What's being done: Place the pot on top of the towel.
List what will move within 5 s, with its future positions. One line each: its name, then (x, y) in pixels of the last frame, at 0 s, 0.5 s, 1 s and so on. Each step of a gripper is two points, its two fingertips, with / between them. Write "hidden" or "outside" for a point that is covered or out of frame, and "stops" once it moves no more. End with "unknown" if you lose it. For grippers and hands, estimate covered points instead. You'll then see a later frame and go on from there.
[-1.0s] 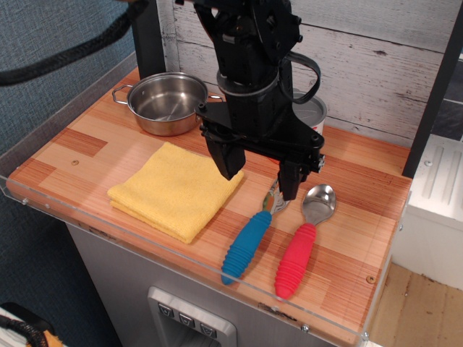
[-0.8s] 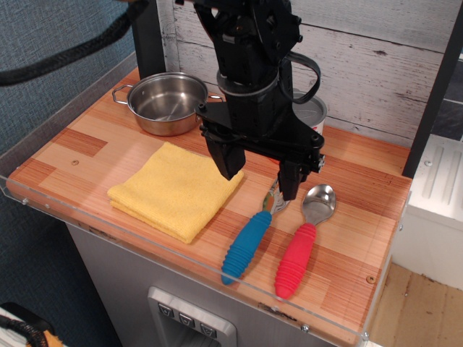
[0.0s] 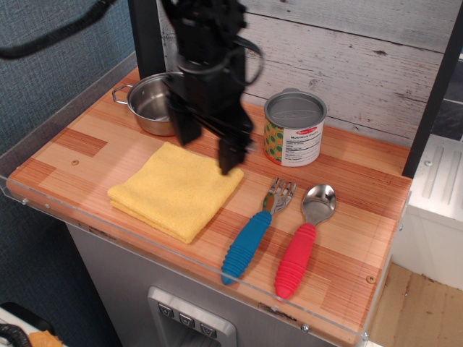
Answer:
small steel pot: (168, 104) (168, 104) (168, 104) (168, 104) (167, 102) (166, 98) (158, 85) (164, 112) (166, 146) (174, 162) (182, 171)
black robot gripper: (187, 143)/(226, 172) (173, 111)/(201, 140) (169, 107)/(188, 134) (167, 115)/(182, 139) (172, 118)/(183, 135) (172, 118)/(179, 126) (166, 109)/(172, 116) (169, 140)/(175, 148) (169, 176)/(174, 184) (178, 193)/(184, 202) (184, 201)/(190, 210)

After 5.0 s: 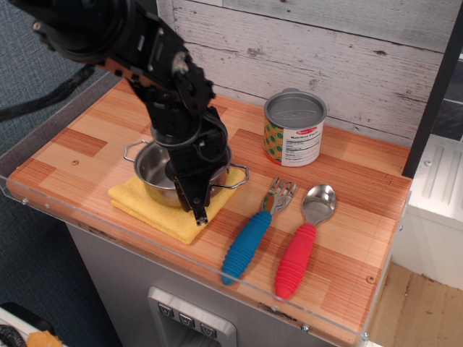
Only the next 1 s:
black robot gripper: (184, 201)/(190, 210) (180, 188)/(189, 203) (170, 144)/(195, 168)

